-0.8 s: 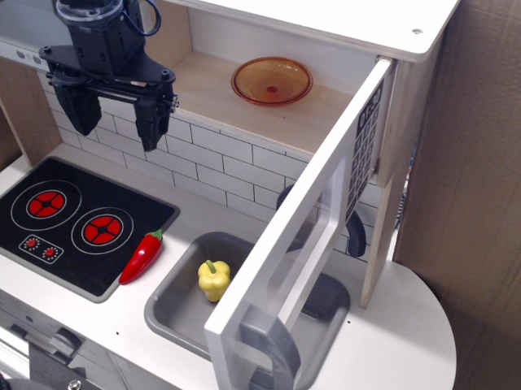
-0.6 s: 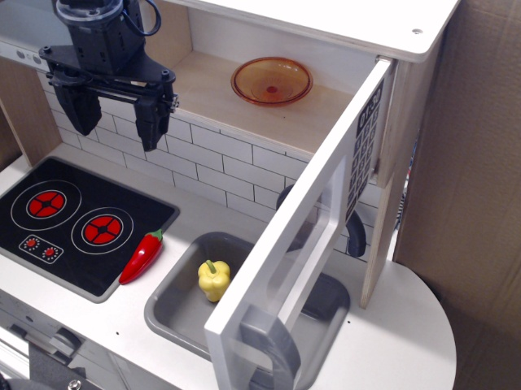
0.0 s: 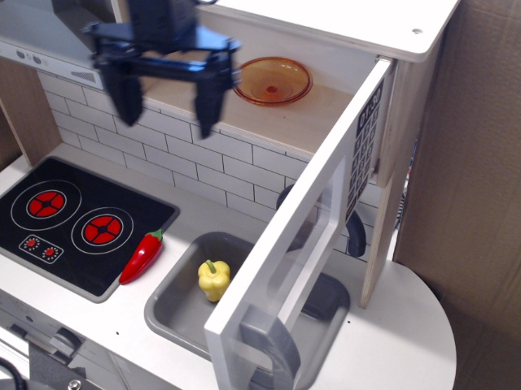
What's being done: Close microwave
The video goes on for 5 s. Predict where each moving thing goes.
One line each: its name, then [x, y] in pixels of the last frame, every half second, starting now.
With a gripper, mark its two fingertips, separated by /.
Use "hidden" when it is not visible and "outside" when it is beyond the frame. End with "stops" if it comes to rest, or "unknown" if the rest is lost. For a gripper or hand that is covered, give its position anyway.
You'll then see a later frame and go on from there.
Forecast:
white microwave door: [304, 230] [304, 230] [303, 230] [302, 229] [259, 199] [230, 171] [223, 159] [222, 155] [223, 134] [230, 104] [239, 89]
black robot gripper: [130, 125]/[205, 137] [184, 117]/[270, 123] [215, 139]/[300, 150] [245, 162]/[329, 177] [206, 155]/[282, 173] [146, 123]/[227, 147] [151, 150]/[241, 165] [188, 212]/[269, 216] [176, 198]/[244, 206] [174, 156]/[234, 166] [180, 131]/[236, 141]

